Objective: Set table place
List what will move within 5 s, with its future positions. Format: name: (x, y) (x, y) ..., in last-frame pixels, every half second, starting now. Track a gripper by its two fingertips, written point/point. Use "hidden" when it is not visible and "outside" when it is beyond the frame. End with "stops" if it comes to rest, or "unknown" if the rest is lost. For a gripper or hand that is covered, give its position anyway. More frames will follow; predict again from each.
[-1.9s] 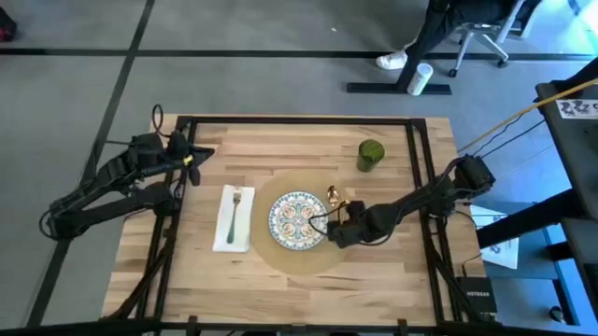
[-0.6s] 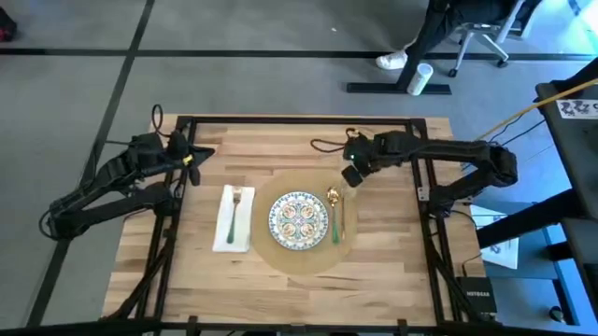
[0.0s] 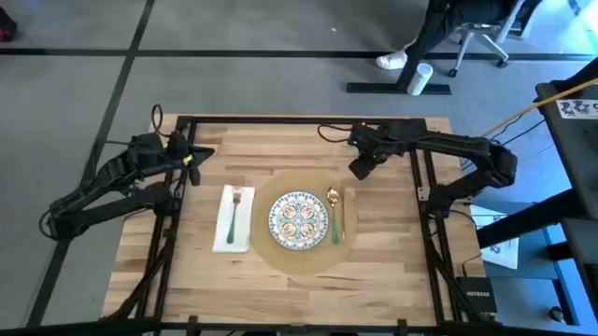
green glass cup: (370, 156) (370, 156) (370, 156) (368, 157) (364, 160) (362, 162) (359, 165) stops
right gripper: (367, 158)/(380, 150) (368, 159)/(378, 152) (369, 158)/(375, 153) (368, 158)/(372, 155) (364, 161)/(368, 158) (362, 163)/(366, 160) (360, 165)/(363, 162) (357, 168)/(361, 165) stops

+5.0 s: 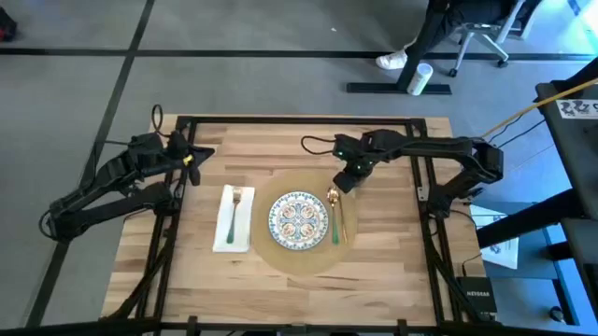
green glass cup: (356, 168) (356, 168) (356, 168) (356, 168) (357, 169) (351, 167) (342, 163) stops
right gripper: (355, 169)/(364, 163) (353, 166)/(365, 159) (348, 173)/(363, 163) (345, 182)/(363, 175) (345, 181)/(365, 176) (345, 181)/(365, 176) (344, 180)/(364, 175) (343, 178)/(363, 172) (344, 175)/(363, 166) (340, 173)/(363, 149) (337, 171)/(359, 148)

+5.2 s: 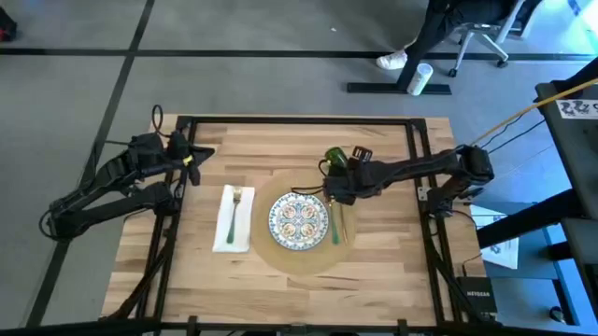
green glass cup: (340, 162) (340, 162) (340, 162) (340, 162) (340, 162) (340, 162) (340, 162) (340, 162) (340, 162) (345, 159) (357, 172)
right gripper: (336, 171)/(357, 147) (337, 172)/(360, 149) (337, 170)/(360, 148) (335, 169)/(359, 147) (336, 165)/(361, 145) (335, 171)/(359, 151) (335, 174)/(360, 158) (335, 174)/(356, 162) (339, 172)/(356, 161) (344, 169)/(360, 158) (356, 176)/(370, 165)

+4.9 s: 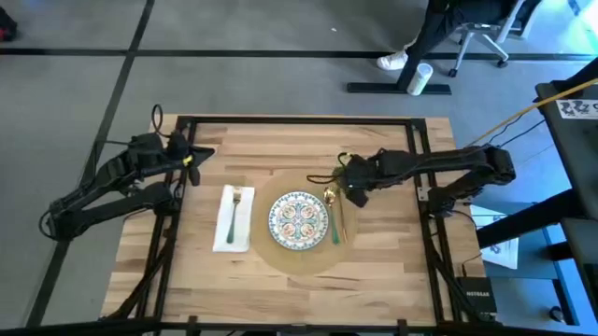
green glass cup: (355, 168) (365, 186) (371, 192) (372, 194) (370, 193) (369, 189) (369, 185) (369, 181) (368, 179) (366, 178) (363, 177)
right gripper: (354, 175)/(368, 162) (362, 183)/(377, 177) (364, 187)/(382, 186) (364, 188)/(382, 189) (363, 187)/(381, 188) (363, 184)/(379, 184) (365, 182)/(378, 178) (368, 183)/(376, 174) (369, 183)/(374, 170) (368, 184)/(371, 168) (365, 184)/(367, 167)

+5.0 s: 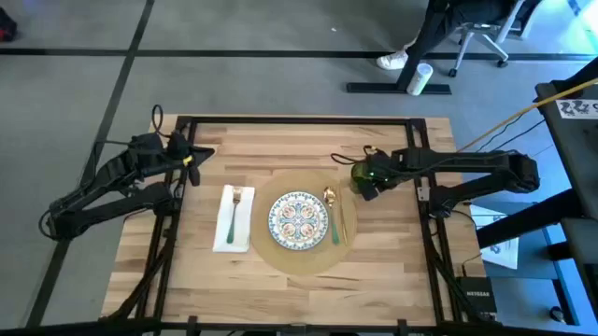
left gripper: (215, 150)/(214, 152) (215, 150)/(214, 152) (215, 150)/(214, 152) (215, 150)/(214, 152) (215, 150)/(214, 152) (215, 151)/(214, 153) (219, 154)/(218, 156) (230, 164)/(229, 166) (228, 168)/(227, 170) stops
right gripper: (365, 184)/(367, 167) (363, 184)/(365, 167) (362, 183)/(363, 166) (360, 183)/(362, 166) (360, 184)/(362, 164) (360, 186)/(362, 163) (356, 189)/(362, 166) (345, 186)/(350, 177) (354, 182)/(356, 176) (362, 177)/(362, 175) (363, 183)/(363, 180)

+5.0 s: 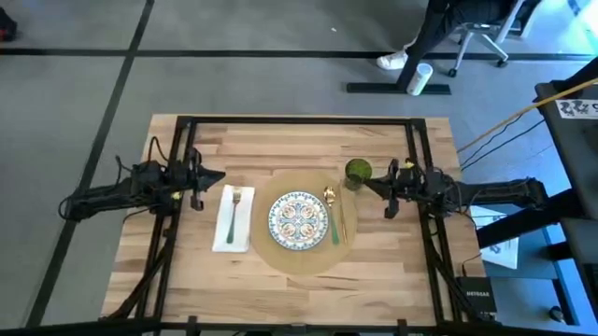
left gripper: (226, 173)/(225, 175) (227, 178)/(227, 180) (230, 180)/(230, 181) stops
right gripper: (363, 183)/(363, 180) (363, 185)/(363, 183) (363, 187)/(363, 185) (364, 187)/(364, 185) (365, 187)/(365, 185) (367, 189)/(367, 187) stops

